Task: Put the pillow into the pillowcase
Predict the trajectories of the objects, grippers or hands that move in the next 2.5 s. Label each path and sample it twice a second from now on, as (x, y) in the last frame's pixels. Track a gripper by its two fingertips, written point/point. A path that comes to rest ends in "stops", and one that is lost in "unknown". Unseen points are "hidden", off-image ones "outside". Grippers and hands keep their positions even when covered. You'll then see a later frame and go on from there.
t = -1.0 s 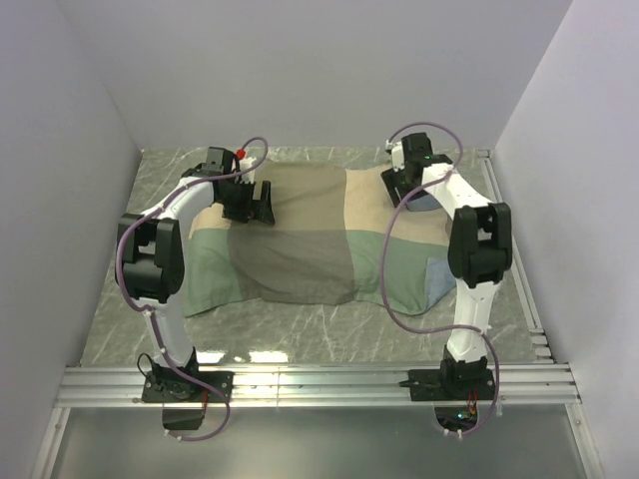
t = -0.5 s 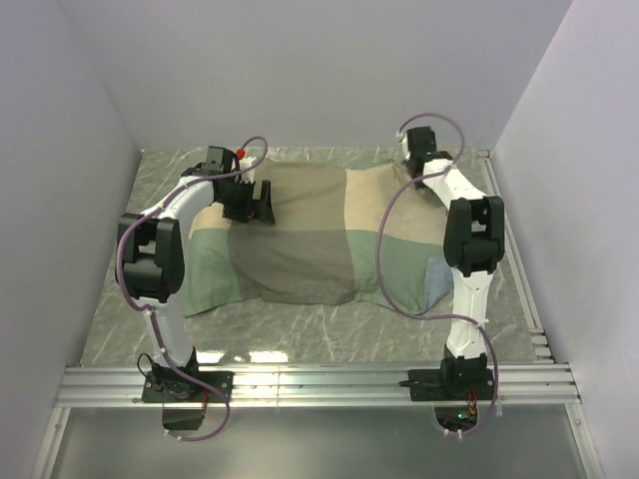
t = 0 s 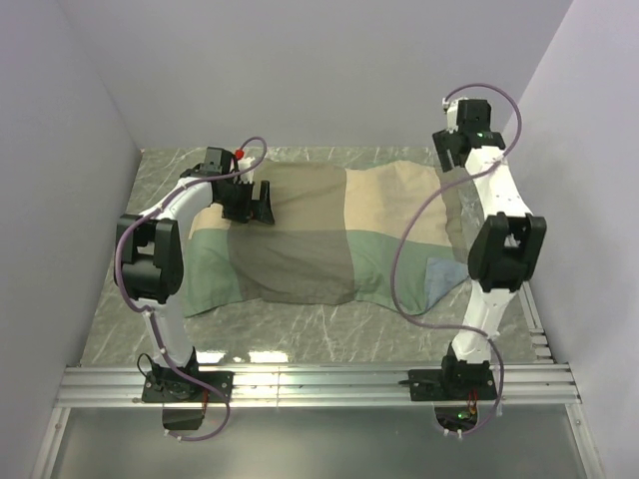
robot's left gripper: (249, 221)/(273, 222) (248, 221)/(273, 222) (247, 221)/(271, 222) (245, 221)/(269, 221) (218, 198)/(243, 201) (196, 232)/(225, 237)
robot's right gripper: (451, 166)/(481, 155) (418, 275)/(444, 265) (429, 291)/(455, 279) (508, 318)/(543, 309) (480, 238)/(517, 232) (412, 259)/(441, 253)

